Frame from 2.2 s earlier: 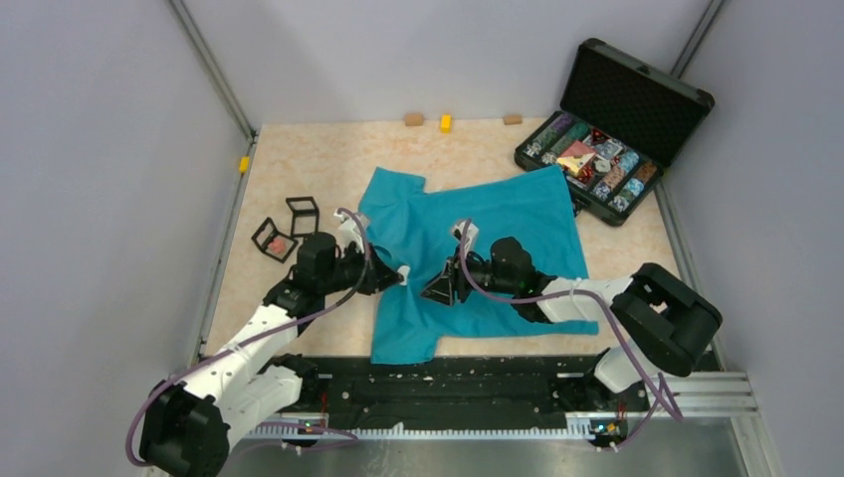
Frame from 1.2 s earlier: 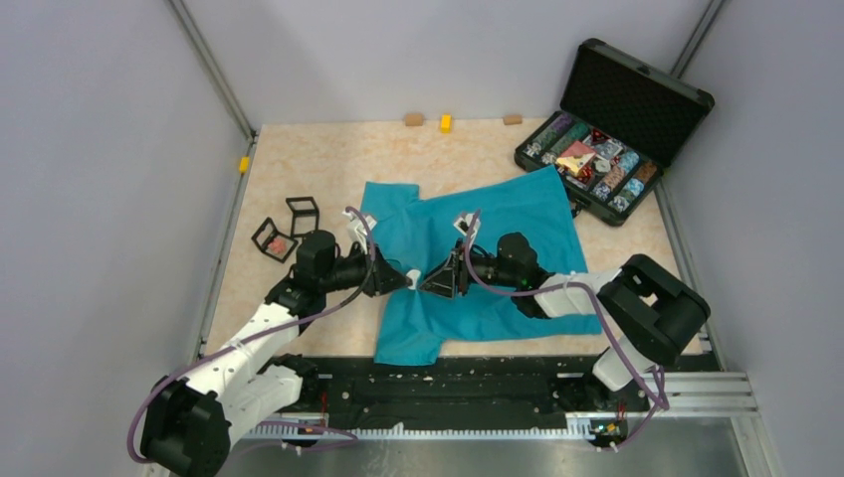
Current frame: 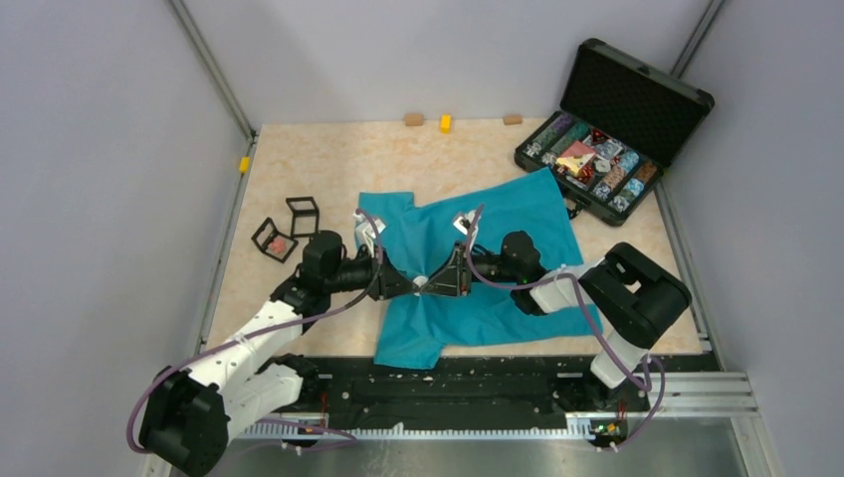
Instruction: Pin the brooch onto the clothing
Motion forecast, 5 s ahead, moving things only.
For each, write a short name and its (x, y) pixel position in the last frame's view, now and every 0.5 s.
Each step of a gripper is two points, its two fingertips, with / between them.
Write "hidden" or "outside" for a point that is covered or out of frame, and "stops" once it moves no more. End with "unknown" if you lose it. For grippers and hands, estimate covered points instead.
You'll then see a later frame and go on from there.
robot's left gripper: (418, 287)/(418, 287) (420, 290)/(420, 290) (419, 287)/(419, 287) (417, 285)/(417, 285) (405, 287)/(412, 288) (389, 277)/(404, 278) (350, 258)/(370, 253) (277, 253)/(290, 244) (269, 251)/(280, 243) (271, 249)/(282, 242) (277, 244)/(281, 241)
robot's right gripper: (420, 287)/(421, 284) (420, 290)/(420, 289) (419, 286)/(419, 285) (420, 283)/(420, 282) (427, 276)/(430, 273) (440, 272)/(447, 264) (453, 266)/(463, 260) (476, 248)/(489, 241) stops

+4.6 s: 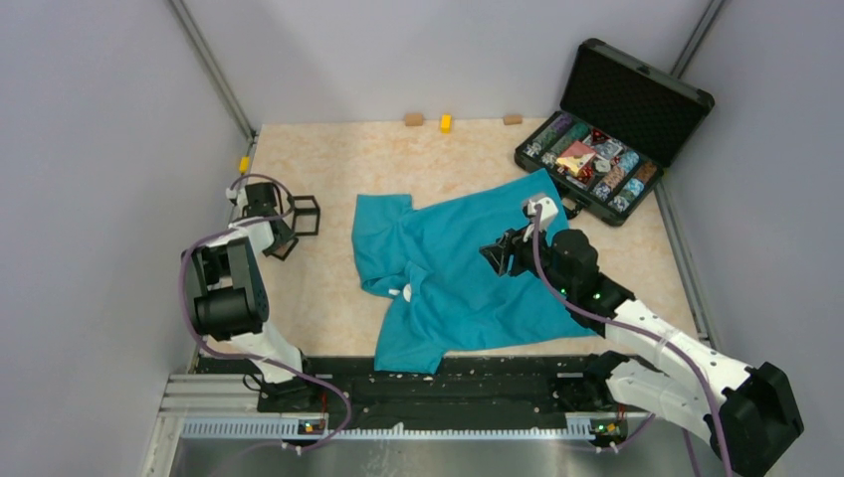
robot's left gripper: (273, 248)/(283, 241) (278, 242)/(281, 240) (279, 238)/(279, 238) (279, 231)/(279, 231) (283, 248)/(289, 244) (283, 246)/(288, 244) (286, 244)/(288, 242) (289, 241)/(289, 241) (291, 231)/(293, 231) (285, 232)/(287, 231) (280, 235)/(282, 233)
robot's right gripper: (482, 247)/(496, 240) (481, 248)/(495, 241) (481, 247)/(495, 240) (481, 249)/(494, 242) (473, 252)/(484, 244) (472, 254)/(483, 247) stops

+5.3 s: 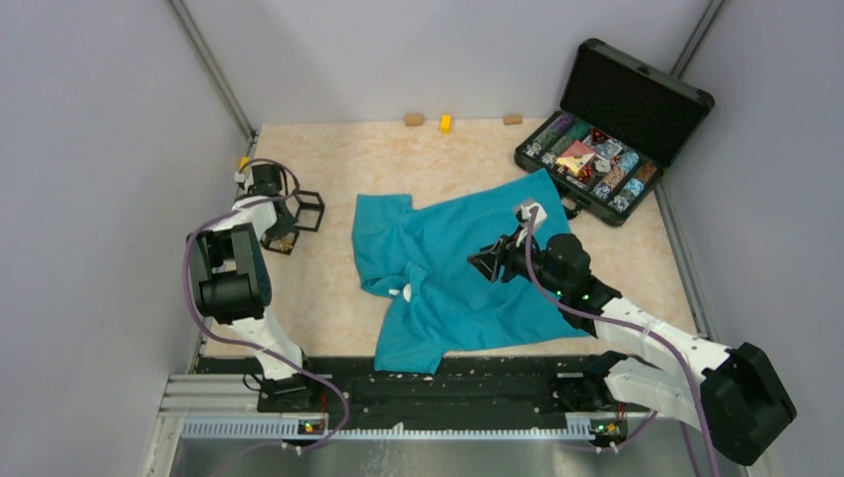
gold brooch: (282, 241) (281, 240) (281, 234) (323, 219) (376, 223) (403, 237) (408, 240) (415, 240) (427, 233) (432, 241) (433, 245)
robot's left gripper: (280, 236)/(283, 234) (280, 238)/(283, 236) (281, 232)/(281, 232) (309, 208)/(309, 208) (383, 220)/(383, 220) (401, 225)/(401, 225) (406, 228)/(406, 228) (405, 230)/(408, 229) (404, 229)/(425, 232) (420, 234)/(430, 238) (431, 240)/(438, 245)
robot's right gripper: (469, 256)/(480, 249) (469, 256)/(479, 249) (469, 255)/(480, 249) (464, 256)/(475, 251) (436, 240)/(446, 236) (412, 242)/(420, 238) (409, 237)/(414, 235) (412, 236)/(412, 236) (436, 224)/(436, 224) (436, 235)/(436, 235) (436, 239)/(436, 239)

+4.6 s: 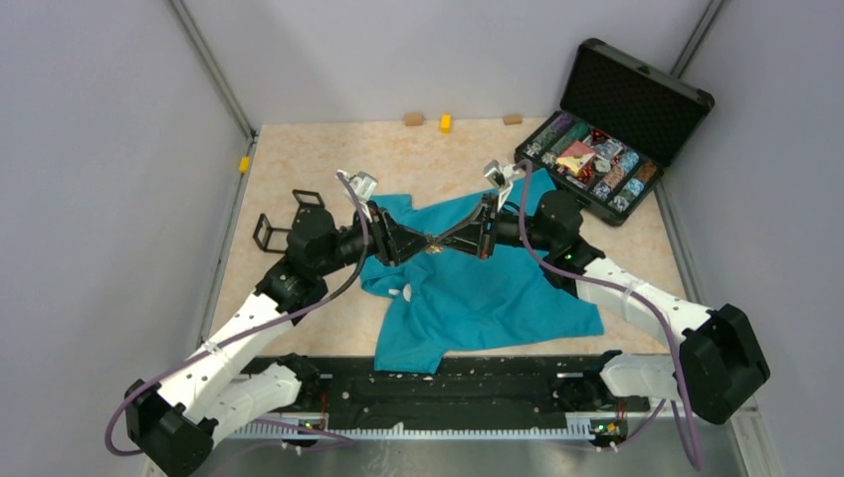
gold brooch: (433, 245) (433, 245) (433, 245) (433, 246) (429, 245) (426, 242) (426, 241) (427, 250) (420, 253) (392, 263) (395, 272)
robot's left gripper: (426, 235)/(433, 239) (431, 243)/(438, 247) (432, 248)/(436, 251) (432, 249)/(436, 251) (429, 252)/(429, 252) (428, 248)/(428, 248) (427, 247)/(427, 247) (432, 258)/(432, 258) (422, 259)/(422, 259) (392, 267)/(392, 267) (396, 278)/(396, 278)
robot's right gripper: (436, 238)/(436, 238) (436, 239)/(436, 239) (436, 240)/(436, 240) (436, 242)/(436, 242) (436, 249)/(437, 240) (434, 261)/(433, 251) (437, 273)/(434, 266) (434, 262)/(430, 255) (433, 254)/(430, 245) (428, 247)/(438, 240) (420, 280)/(430, 276)

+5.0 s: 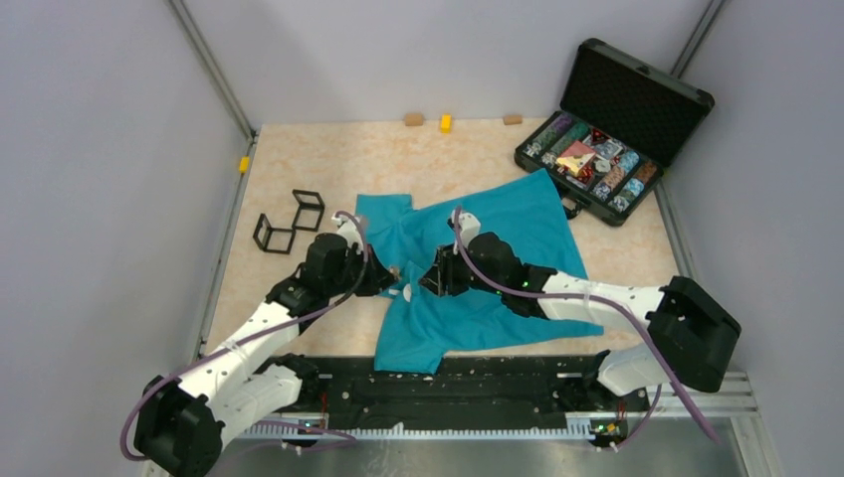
gold brooch: (396, 273) (399, 277) (402, 279) (405, 281) (408, 283) (412, 285) (409, 283) (406, 280) (404, 276) (401, 275) (409, 283)
robot's left gripper: (396, 279)/(396, 279) (402, 288)/(402, 288) (403, 290)/(403, 290) (406, 290)/(406, 290) (407, 290)/(407, 290) (409, 291)/(409, 291) (411, 284)/(411, 284) (407, 284)/(407, 284) (409, 281)/(409, 281) (404, 281)/(404, 281) (411, 292)/(411, 292)
robot's right gripper: (420, 281)/(430, 277) (417, 284)/(424, 282) (418, 285)/(420, 285) (416, 281)/(416, 281) (417, 278)/(417, 278) (417, 278)/(417, 278) (415, 285)/(415, 285) (412, 288)/(412, 288) (409, 292)/(409, 292) (429, 280)/(436, 274) (424, 292)/(428, 283)

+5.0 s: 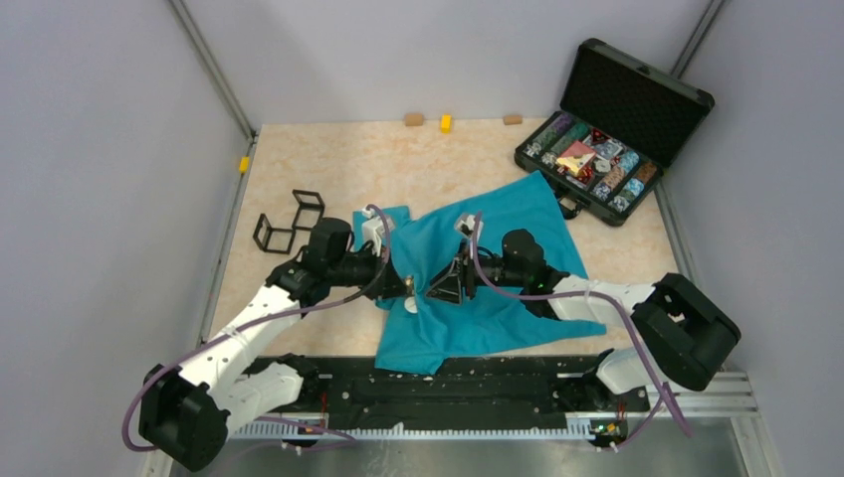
gold brooch: (409, 283) (410, 286) (411, 288) (409, 288) (408, 288) (409, 285) (405, 288) (398, 302) (394, 308) (394, 308) (387, 305)
robot's left gripper: (411, 291)/(411, 291) (412, 296)/(412, 296) (413, 297)/(413, 297) (412, 298)/(412, 298) (410, 299)/(410, 299) (410, 294)/(410, 294) (406, 294)/(406, 294) (389, 288)/(410, 295) (360, 282)/(382, 275) (360, 294)/(381, 283) (366, 258)/(366, 258)
robot's right gripper: (424, 292)/(429, 283) (418, 295)/(423, 285) (414, 294)/(418, 285) (411, 291)/(413, 285) (408, 289)/(410, 286) (413, 282)/(415, 280) (422, 279)/(427, 271) (440, 264)/(453, 255) (484, 240)/(506, 236) (531, 239)/(554, 243) (552, 218)/(573, 223)

